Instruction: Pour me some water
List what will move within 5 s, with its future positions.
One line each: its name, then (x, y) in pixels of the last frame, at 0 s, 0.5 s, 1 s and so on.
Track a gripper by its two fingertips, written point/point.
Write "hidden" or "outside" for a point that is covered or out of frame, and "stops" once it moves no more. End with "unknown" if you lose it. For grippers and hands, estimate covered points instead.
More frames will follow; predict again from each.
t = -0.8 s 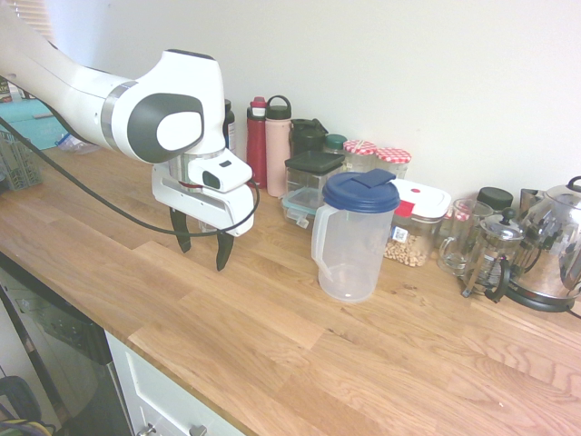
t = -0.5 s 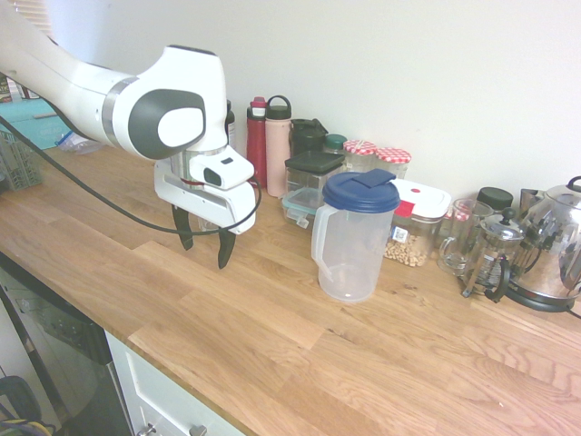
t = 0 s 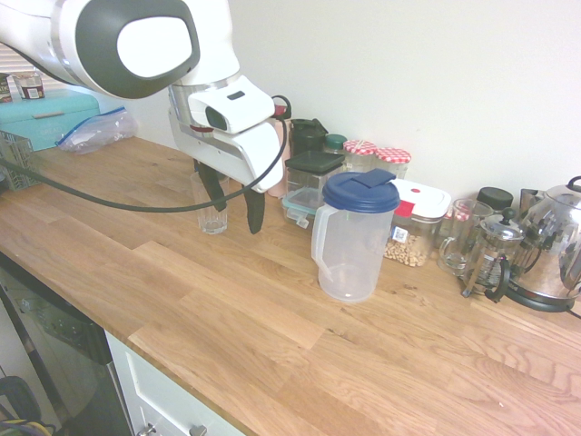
clear plastic pitcher with blue lid: (354, 235) (354, 235) (354, 235) (354, 235) (354, 235) (354, 235) (354, 235) (338, 226) (296, 207) (256, 186) (238, 181)
gripper: (262, 220)/(230, 202) (307, 243)/(274, 221) (337, 244)/(301, 224) (346, 230)/(311, 211) (342, 226)/(313, 211) (337, 224)/(320, 215) (331, 222)/(328, 220) (327, 211)/(323, 210) (289, 195)/(285, 195) (259, 154)/(254, 155) (242, 147)/(238, 149)

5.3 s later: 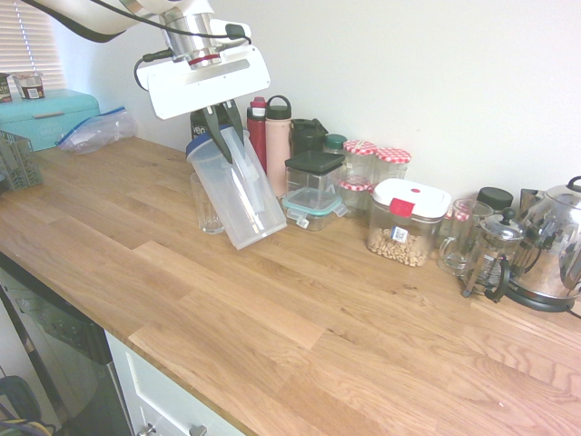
clear plastic pitcher with blue lid: (237, 187) (238, 190) (240, 188) (246, 184) (254, 160) (279, 176) (318, 229) (347, 229) (348, 237) (349, 244) (350, 250)
gripper: (240, 150)/(236, 151) (239, 146)/(236, 148) (236, 146)/(233, 148) (242, 141)/(240, 142) (248, 121)/(245, 122) (284, 144)/(279, 145) (311, 211)/(307, 211) (334, 210)/(331, 208) (342, 226)/(339, 224) (324, 232)/(321, 230) (325, 241)/(322, 239)

